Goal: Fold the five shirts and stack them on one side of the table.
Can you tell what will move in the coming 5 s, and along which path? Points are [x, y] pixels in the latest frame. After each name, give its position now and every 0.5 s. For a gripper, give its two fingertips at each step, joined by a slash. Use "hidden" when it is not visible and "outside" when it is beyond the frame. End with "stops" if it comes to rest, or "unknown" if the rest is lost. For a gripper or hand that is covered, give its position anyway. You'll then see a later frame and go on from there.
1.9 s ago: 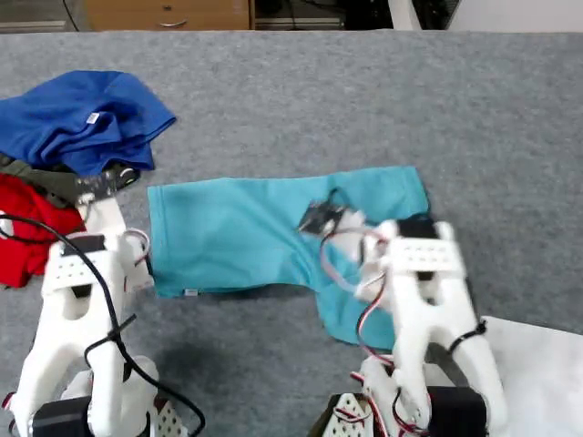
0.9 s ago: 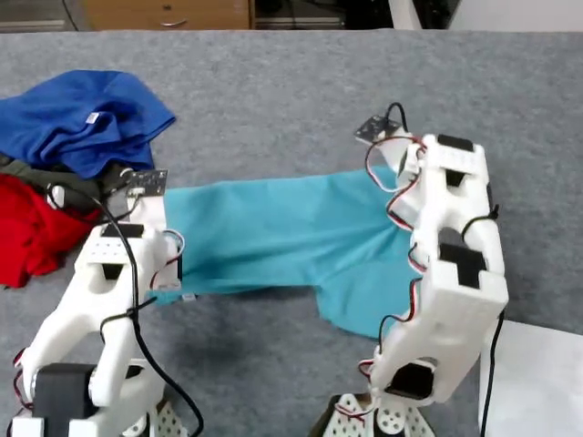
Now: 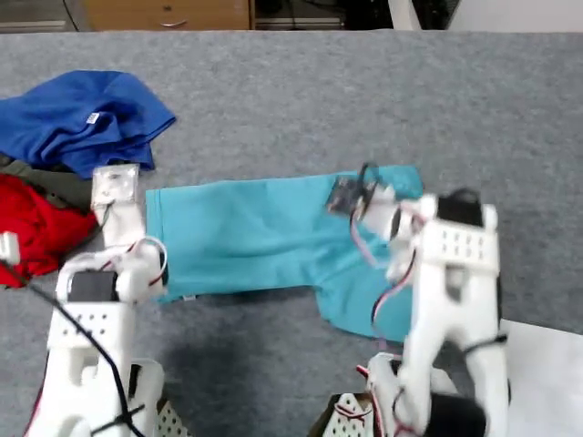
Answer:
teal shirt: [299, 245] [299, 245] [299, 245] [299, 245] [299, 245] [297, 243] [295, 238] [289, 229] [290, 233] [291, 234] [294, 238]
left gripper: [159, 288]/[144, 291] [144, 297]/[132, 302] [144, 297]/[132, 302] [144, 297]/[132, 302] [144, 297]/[132, 302] [144, 297]/[132, 302] [144, 297]/[132, 302] [144, 297]/[132, 302] [144, 297]/[132, 302] [144, 297]/[132, 302] [155, 285]/[142, 291]
right gripper: [419, 252]/[424, 242] [386, 308]/[389, 291] [385, 306]/[388, 288] [383, 304]/[386, 286] [383, 295]/[384, 287] [379, 260]/[381, 252] [375, 231]/[377, 223] [374, 185]/[376, 176] [379, 178]/[381, 165] [398, 231]/[401, 218] [402, 277]/[406, 264]

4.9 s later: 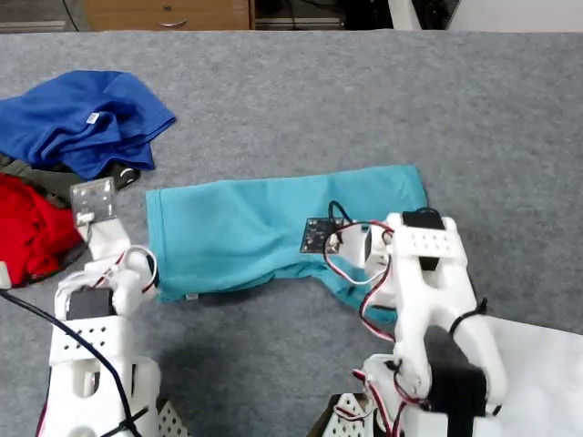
teal shirt: [294, 238] [295, 238] [295, 239] [295, 239] [295, 239] [294, 234] [293, 223] [293, 210] stops
left gripper: [154, 292]/[141, 298] [160, 236]/[147, 246] [163, 196]/[146, 209] [163, 194]/[140, 207] [158, 204]/[141, 212] [150, 191]/[142, 196] [148, 171]/[141, 176] [150, 154]/[144, 160] [151, 144]/[143, 150] [151, 144]/[141, 152] [141, 156]/[127, 165]
right gripper: [399, 282]/[403, 269] [420, 244]/[426, 231] [421, 202]/[432, 188] [407, 180]/[422, 165] [403, 182]/[414, 171] [403, 173]/[409, 166] [402, 159]/[408, 153] [401, 150]/[407, 143] [403, 146]/[410, 139] [410, 142]/[421, 133] [417, 161]/[428, 148]

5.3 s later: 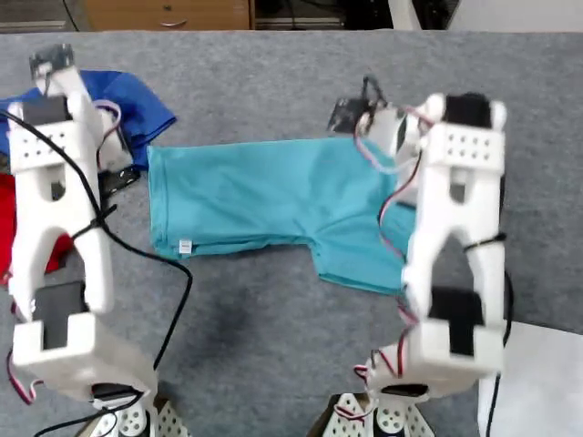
teal shirt: [293, 206] [293, 206] [293, 206] [293, 206] [293, 207] [288, 200] [283, 193] stops
left gripper: [128, 170]/[114, 179] [148, 214]/[128, 226] stops
right gripper: [422, 185]/[431, 169] [388, 271]/[393, 251] [375, 292]/[379, 269] [373, 281]/[377, 260] [375, 273]/[377, 263] [374, 236]/[376, 228] [372, 192]/[374, 184] [359, 174]/[361, 166] [354, 168]/[355, 157] [346, 173]/[349, 159] [333, 183]/[337, 168]

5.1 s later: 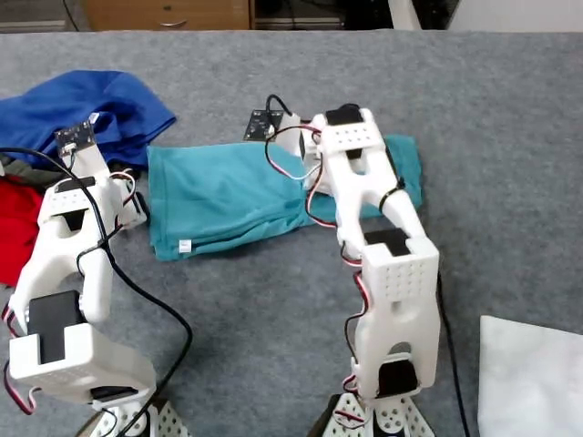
teal shirt: [281, 190] [281, 190] [281, 190] [281, 190] [278, 191] [250, 193] [271, 189] [300, 186] [306, 185] [313, 185] [316, 185]
left gripper: [148, 216]/[128, 228] [151, 201]/[123, 215] [171, 195]/[132, 211] [171, 201]/[138, 211] [167, 203]/[141, 207] [131, 187]/[122, 190] [210, 169]/[201, 172] [302, 157]/[292, 159] [329, 164]/[320, 166] [357, 171]/[348, 173] [353, 173]/[344, 175]
right gripper: [332, 184]/[335, 169] [352, 133]/[360, 120] [434, 142]/[448, 139] [456, 151]/[469, 152] [475, 159]/[488, 162] [486, 165]/[498, 169] stops

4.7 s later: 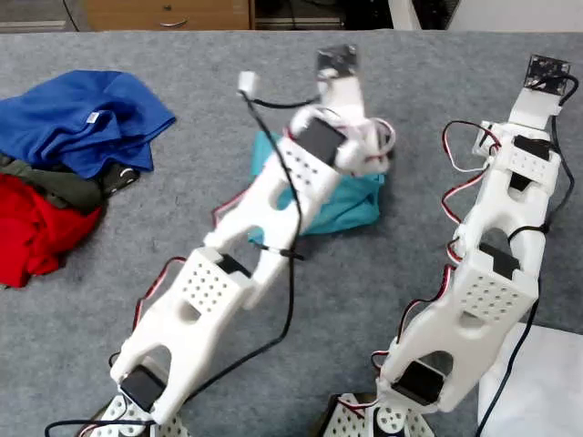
left gripper: [370, 174]/[361, 176] [338, 173]/[329, 175] [351, 195]/[341, 196] [344, 189]/[334, 191] [337, 183]/[326, 185] [357, 210]/[345, 210] [361, 222]/[348, 222] [299, 174]/[286, 178] [270, 154]/[259, 160] [265, 154]/[256, 159] [250, 154]/[240, 159]
right gripper: [486, 165]/[498, 169] [486, 165]/[498, 169] [486, 165]/[498, 169] [489, 165]/[501, 170] [492, 166]/[505, 170] [492, 166]/[505, 170] [490, 164]/[503, 168] [482, 156]/[496, 159] [410, 150]/[427, 146] [368, 151]/[383, 143] [381, 155]/[395, 149]

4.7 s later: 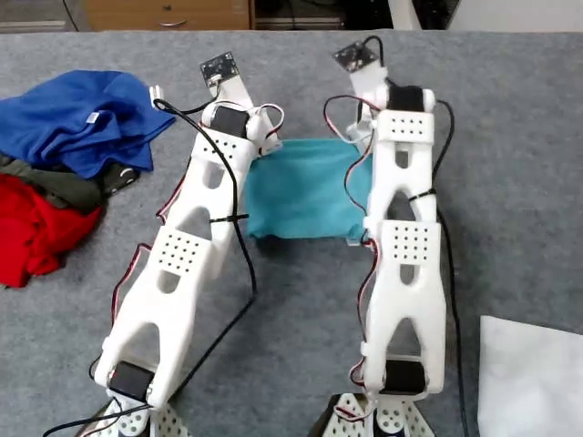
teal shirt: [314, 188] [314, 189] [313, 189] [313, 189] [313, 189] [312, 190] [335, 198] [395, 218] [470, 270] [548, 355] [550, 363]
left gripper: [264, 155]/[255, 159] [240, 153]/[230, 159] [217, 152]/[206, 159] [239, 168]/[228, 173] [240, 168]/[229, 174] [240, 168]/[229, 174] [235, 166]/[224, 172] [224, 161]/[214, 168] [218, 158]/[208, 166] [216, 153]/[206, 160] [191, 125]/[179, 131]
right gripper: [371, 153]/[383, 146] [389, 157]/[403, 151] [406, 161]/[424, 157] [379, 238]/[400, 236] [349, 223]/[375, 229] [340, 203]/[366, 212] [369, 212]/[386, 219] [439, 224]/[450, 232] [510, 289]/[515, 299] [569, 405]/[569, 416] outside

